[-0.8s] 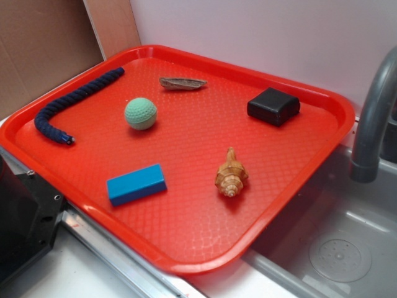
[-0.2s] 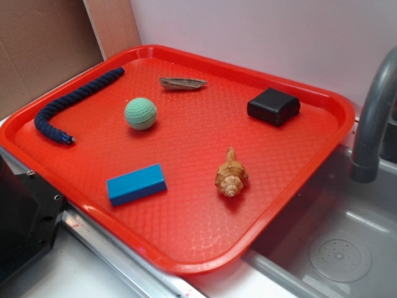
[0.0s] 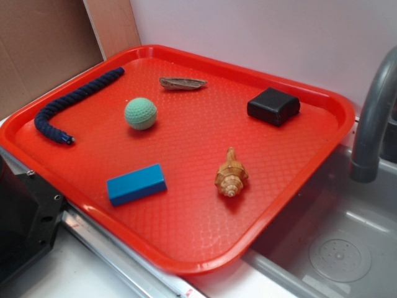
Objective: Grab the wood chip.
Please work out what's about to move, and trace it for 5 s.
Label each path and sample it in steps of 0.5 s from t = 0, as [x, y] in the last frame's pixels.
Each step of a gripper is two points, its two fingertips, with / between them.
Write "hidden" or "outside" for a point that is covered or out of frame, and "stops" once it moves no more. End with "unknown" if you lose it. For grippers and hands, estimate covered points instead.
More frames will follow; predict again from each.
brown wood chip: [182, 84] [182, 84] [182, 84] [182, 84] [182, 84] [182, 84] [182, 84] [185, 82] [187, 79] [172, 74] [146, 67]
green dimpled ball: [141, 114] [141, 114] [141, 114] [141, 114] [141, 114] [141, 114] [141, 114] [142, 113] [143, 114] [123, 128] [90, 150]
robot's right gripper: outside outside outside/[160, 3] outside/[158, 11] [176, 46]/[174, 65] [188, 56]/[186, 73] [195, 60]/[193, 79] [196, 85]/[187, 105] [199, 90]/[193, 102] [191, 94]/[189, 104] [153, 77]/[159, 78]

